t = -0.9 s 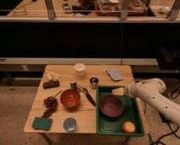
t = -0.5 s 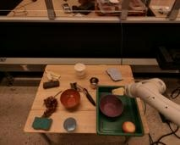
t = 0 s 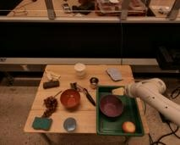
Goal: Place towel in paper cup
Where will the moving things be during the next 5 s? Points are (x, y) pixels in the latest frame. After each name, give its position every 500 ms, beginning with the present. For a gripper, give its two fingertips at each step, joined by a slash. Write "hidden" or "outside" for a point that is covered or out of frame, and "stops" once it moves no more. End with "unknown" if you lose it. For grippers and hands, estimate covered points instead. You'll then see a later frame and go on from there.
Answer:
gray folded towel: (114, 74) (114, 74) (114, 74) (114, 74) (114, 74) (114, 74) (114, 74) (114, 74) (114, 75) (112, 72) (108, 68)
robot's right gripper: (132, 89)/(115, 92) (132, 89)/(115, 92) (132, 89)/(115, 92) (132, 81)/(116, 86) (127, 65)/(112, 71) (121, 60)/(107, 66) (122, 65)/(108, 70) (121, 70)/(108, 73) (115, 74)/(110, 76) (113, 73)/(110, 73) (114, 67)/(111, 68)

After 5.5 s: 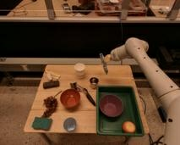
gray folded towel: (104, 63) (94, 61) (86, 61) (84, 62) (86, 62) (86, 62) (84, 62) (81, 63) (80, 64) (80, 66) (79, 67)
robot's right gripper: (108, 60)/(105, 61) (97, 57)/(94, 58) (90, 58)/(87, 59) (88, 59)/(85, 60) (91, 58)/(88, 59) (90, 59)/(87, 60) (87, 59)/(84, 61) (84, 60)/(82, 62) (81, 61)/(79, 63) (81, 63)/(76, 66) (82, 64)/(73, 69)

